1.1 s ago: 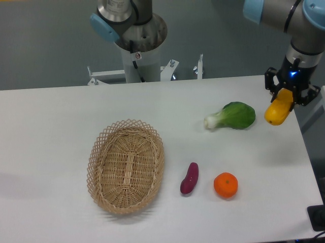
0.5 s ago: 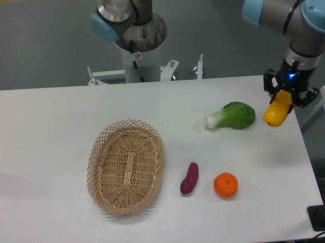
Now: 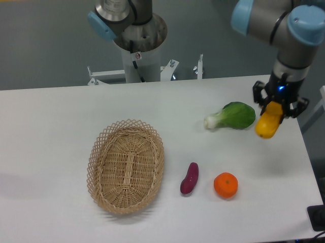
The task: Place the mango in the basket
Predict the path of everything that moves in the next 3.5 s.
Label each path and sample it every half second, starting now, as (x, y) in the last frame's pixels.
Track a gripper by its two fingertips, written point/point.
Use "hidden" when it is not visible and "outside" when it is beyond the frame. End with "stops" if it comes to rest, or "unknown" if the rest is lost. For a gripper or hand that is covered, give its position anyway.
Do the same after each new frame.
yellow mango: (269, 120) (219, 139) (162, 154) (130, 159) (127, 161) stops
gripper: (282, 119)/(266, 112) (239, 138)/(222, 133) (168, 153)/(152, 148) (137, 158)/(123, 152) (135, 162)/(122, 156) (141, 165)/(118, 154) (204, 153)/(174, 145) (268, 122)/(238, 111)

